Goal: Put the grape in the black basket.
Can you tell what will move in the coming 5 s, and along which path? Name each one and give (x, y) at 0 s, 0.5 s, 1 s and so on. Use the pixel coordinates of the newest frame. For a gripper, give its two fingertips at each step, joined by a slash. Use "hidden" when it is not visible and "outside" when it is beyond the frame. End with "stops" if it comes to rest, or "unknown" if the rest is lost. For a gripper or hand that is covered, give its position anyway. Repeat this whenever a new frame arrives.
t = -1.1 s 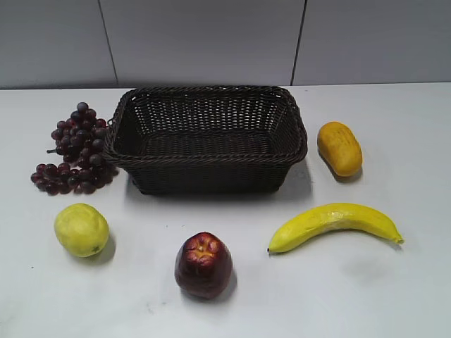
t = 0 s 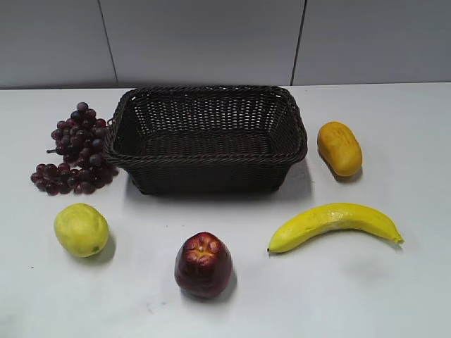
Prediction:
bunch of dark purple grapes: (78, 152) (78, 152) (78, 152) (78, 152) (78, 152) (77, 151) (71, 127) (58, 25) (137, 11) (166, 71) (174, 130)
robot's left gripper: outside outside outside/(29, 54) (46, 125)/(86, 119) (68, 135)/(104, 128) (80, 138)/(99, 134) (64, 94)/(74, 93) outside outside (165, 39)/(172, 40) (171, 114)/(178, 115)

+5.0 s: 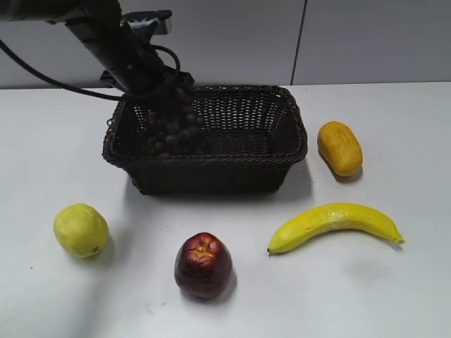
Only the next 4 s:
robot's left gripper: (171, 114)/(178, 115) (149, 85)/(181, 90) (32, 5)/(76, 20) outside outside outside outside outside outside

